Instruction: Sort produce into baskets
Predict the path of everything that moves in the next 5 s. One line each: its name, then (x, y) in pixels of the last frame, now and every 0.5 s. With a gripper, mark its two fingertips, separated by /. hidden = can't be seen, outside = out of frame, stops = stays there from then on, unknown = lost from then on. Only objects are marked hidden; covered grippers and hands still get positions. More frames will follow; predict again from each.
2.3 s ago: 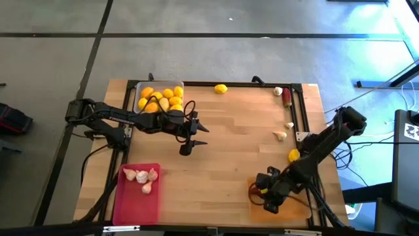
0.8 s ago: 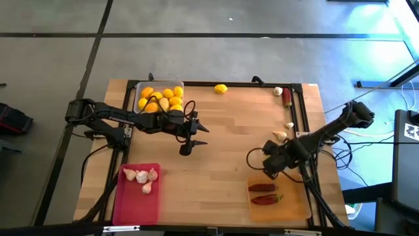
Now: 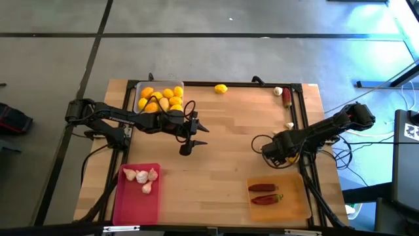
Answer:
yellow lemon: (294, 155) (294, 155) (294, 155) hidden hidden hidden hidden hidden (232, 118) (228, 118) (222, 117)
robot's left gripper: (209, 133)/(207, 143) (209, 133)/(207, 143) (209, 133)/(207, 143) (209, 133)/(207, 143) (208, 133)/(206, 144) (208, 133)/(206, 144) (209, 133)/(206, 144) (211, 128)/(210, 139) (212, 118)/(213, 128) (210, 107)/(213, 115) (213, 110)/(215, 119)
robot's right gripper: (285, 159)/(296, 152) (288, 162)/(297, 155) (284, 160)/(292, 154) (277, 155)/(285, 148) (279, 156)/(286, 148) (275, 151)/(280, 143) (271, 149)/(274, 144) (244, 142)/(247, 136) (238, 124)/(239, 118) (223, 116)/(225, 110) (216, 120)/(218, 113)

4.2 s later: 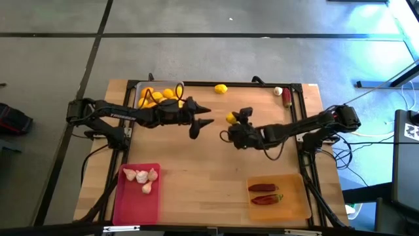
yellow lemon: (232, 118) (226, 117) (220, 117) (216, 117) (215, 117) hidden (159, 88) hidden hidden (158, 89) hidden
robot's left gripper: (211, 111)/(213, 121) (211, 109)/(213, 118) (214, 113)/(217, 122) (217, 114)/(219, 121) (215, 115)/(216, 121) (193, 100)/(196, 106) (162, 85)/(168, 89) (156, 87)/(161, 90) (153, 86)/(159, 89) (152, 85)/(161, 90) (162, 83)/(170, 89)
robot's right gripper: (232, 120)/(234, 114) (219, 118)/(221, 111) (214, 120)/(217, 113) (214, 121)/(216, 115) (214, 128)/(219, 117) (218, 133)/(225, 122) stops

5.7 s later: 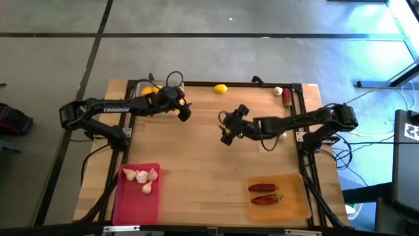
yellow lemon: (221, 88) (221, 88) (221, 88) (221, 88) (220, 89) (219, 90) (218, 91) (213, 95) (205, 101) (197, 107) (195, 109)
robot's left gripper: (185, 97)/(191, 104) (187, 102)/(193, 109) (188, 101)/(194, 108) (188, 101)/(194, 108) (188, 100)/(194, 108) (189, 100)/(194, 108) (190, 100)/(195, 108) (194, 106)/(198, 115) stops
robot's right gripper: (219, 126)/(225, 115) (225, 105)/(232, 96) (227, 92)/(234, 84) (228, 84)/(235, 75) (220, 88)/(226, 79) (220, 91)/(224, 83) (220, 92)/(223, 88) (209, 102)/(211, 97) (203, 110)/(204, 105) (198, 113)/(199, 108) (199, 114)/(201, 109)

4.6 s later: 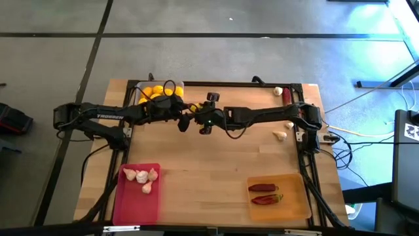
yellow lemon: (196, 108) (195, 109) (194, 110) (193, 111) (192, 110) hidden hidden hidden (168, 104) stops
robot's left gripper: (193, 106)/(197, 114) (192, 105)/(196, 113) (192, 107)/(197, 115) (193, 109)/(196, 115) (185, 104)/(188, 110) (167, 99)/(173, 103) (168, 99)/(174, 103) (168, 100)/(176, 106) (168, 97)/(176, 104) (172, 102)/(179, 110) (172, 103)/(180, 111)
robot's right gripper: (198, 114)/(199, 108) (199, 114)/(201, 109) (194, 115)/(196, 110) (194, 117)/(196, 109) (204, 119)/(208, 107) (208, 125)/(212, 114) (208, 127)/(211, 115) (208, 127)/(211, 115) (211, 125)/(215, 113) (238, 123)/(242, 111) (265, 126)/(272, 117)

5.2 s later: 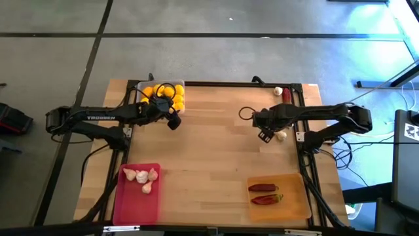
garlic bulb: (280, 136) (280, 136) (280, 136) (279, 136) hidden hidden hidden (211, 124) (209, 126) (208, 127) (199, 130)
robot's left gripper: (172, 103)/(180, 111) (172, 103)/(180, 111) (172, 103)/(180, 111) (172, 103)/(180, 111) (172, 103)/(180, 111) (181, 107)/(187, 115) (192, 113)/(195, 124) (204, 118)/(205, 130) (210, 122)/(211, 133) (210, 124)/(210, 130) (204, 127)/(204, 132)
robot's right gripper: (268, 130)/(276, 121) (273, 135)/(281, 128) (274, 136)/(279, 131) (274, 134)/(275, 133) (259, 125)/(260, 125) (230, 115)/(230, 115) (217, 113)/(217, 112) (209, 120)/(209, 119) (204, 124)/(204, 123) (204, 125)/(204, 123) (221, 130)/(221, 123)

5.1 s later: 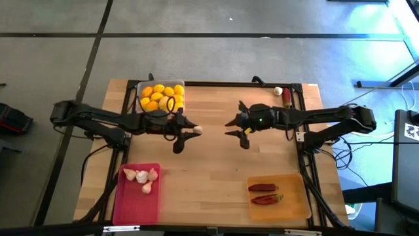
garlic bulb: (197, 130) hidden hidden hidden hidden hidden hidden (136, 180) stops
robot's left gripper: (201, 129)/(201, 134) (186, 148)/(185, 153) (162, 168)/(162, 173) (139, 174)/(140, 179) (135, 173)/(138, 181) (131, 173)/(134, 183) (157, 159)/(157, 170) (180, 147)/(178, 157) (186, 147)/(185, 158) (186, 146)/(185, 157) (186, 143)/(186, 154)
robot's right gripper: (224, 133)/(224, 126) (226, 136)/(227, 130) (226, 137)/(226, 131) (226, 136)/(226, 130) (226, 137)/(226, 130) (226, 137)/(226, 130) (226, 136)/(226, 130) (233, 127)/(235, 121) (266, 122)/(269, 117) (280, 125)/(284, 120) (285, 127)/(291, 119)

